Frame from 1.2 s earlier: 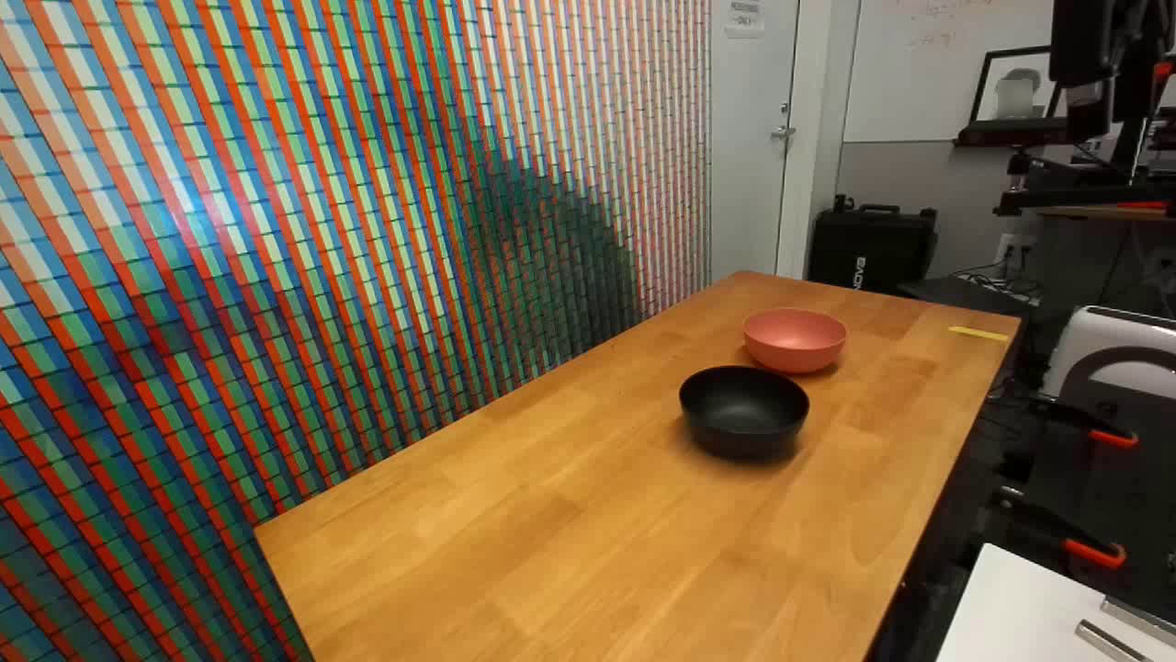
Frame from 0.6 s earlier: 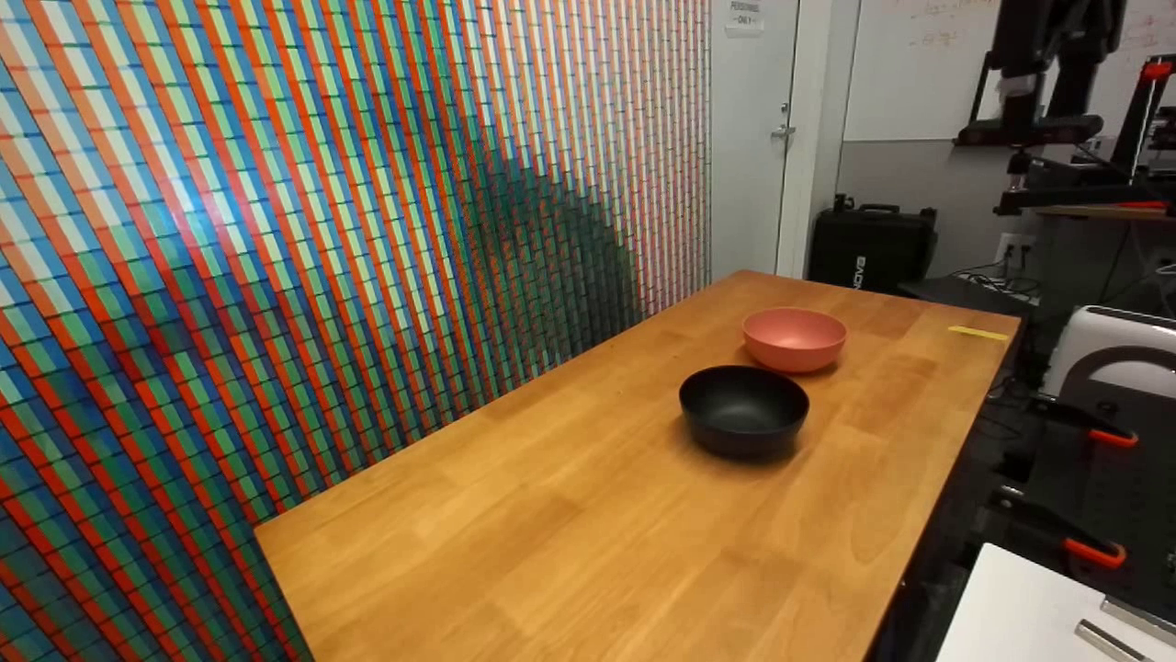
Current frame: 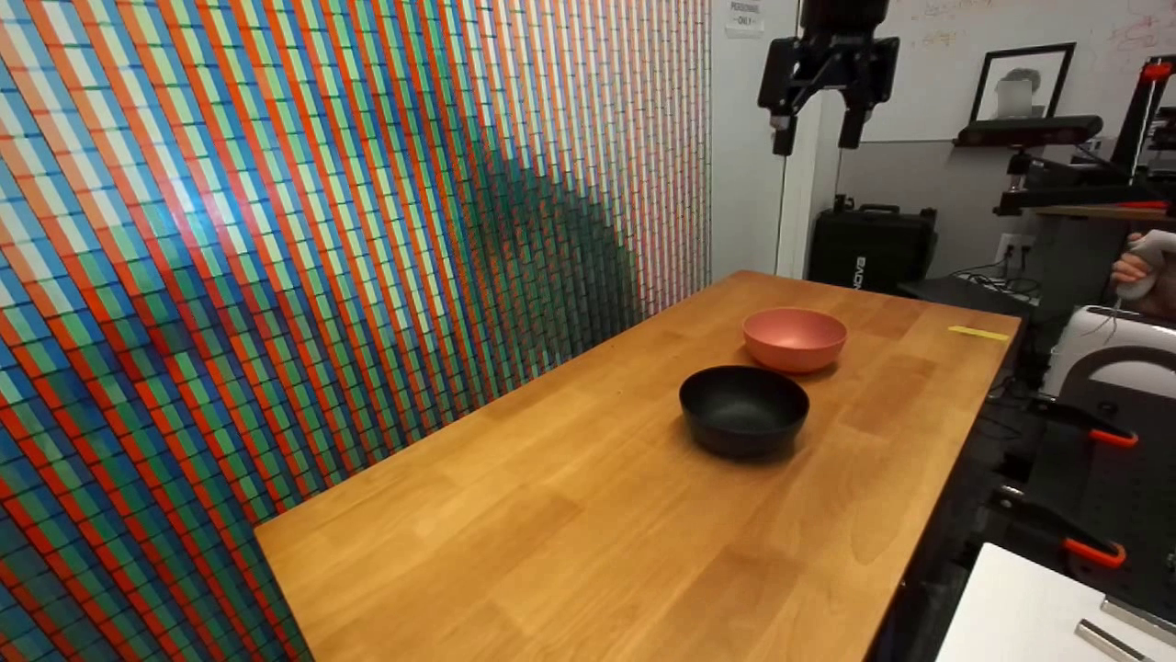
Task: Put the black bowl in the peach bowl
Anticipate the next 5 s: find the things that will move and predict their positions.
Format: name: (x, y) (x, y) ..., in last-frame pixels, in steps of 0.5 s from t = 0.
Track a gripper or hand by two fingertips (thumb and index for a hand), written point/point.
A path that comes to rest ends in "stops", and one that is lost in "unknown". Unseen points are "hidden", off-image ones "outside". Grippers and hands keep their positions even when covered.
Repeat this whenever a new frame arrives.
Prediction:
black bowl: (744, 412) (744, 412) (744, 412) (744, 412) (744, 412) (744, 412) (710, 402) (696, 391) (691, 374) (706, 346) (743, 305)
human hand: (1134, 237)/(1121, 265) (1134, 235)/(1122, 262) (1134, 233)/(1122, 260) (1135, 242)/(1124, 267) (1141, 286)/(1130, 309) (1148, 305)/(1137, 331) (1160, 289)/(1149, 313) (1165, 261)/(1151, 285) (1169, 246)/(1158, 267) (1172, 250)/(1165, 267) outside
gripper: (847, 146)/(786, 154) (783, 234)/(727, 256) (780, 287)/(728, 313) (793, 298)/(742, 326) (807, 330)/(760, 363) (790, 373)/(740, 397) (764, 398)/(734, 406) (748, 390)/(739, 392) (737, 365)/(733, 365) (755, 347)/(752, 347) (794, 302)/(791, 302)

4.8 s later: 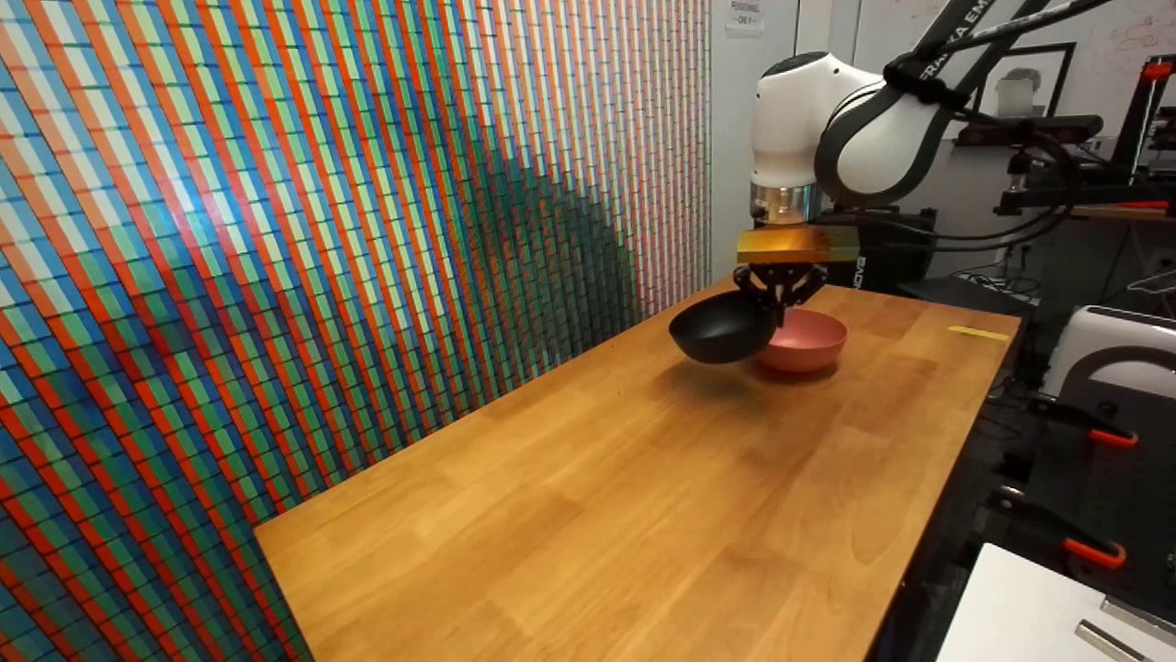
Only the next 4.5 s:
black bowl: (724, 327) (774, 291) (811, 287) (814, 287) (810, 306) (805, 324) stops
human hand: outside outside outside outside outside outside (1128, 162)/(1119, 178) (1100, 168)/(1090, 183) (1075, 158)/(1059, 175) (1088, 145)/(1060, 164)
gripper: (778, 325)/(774, 325) (829, 286)/(825, 286) (874, 289)/(871, 289) (865, 286)/(861, 286) (874, 297)/(839, 288) (880, 302)/(821, 288) (842, 291)/(774, 291) (820, 233)/(757, 250) (779, 218)/(734, 242) (733, 183)/(707, 207)

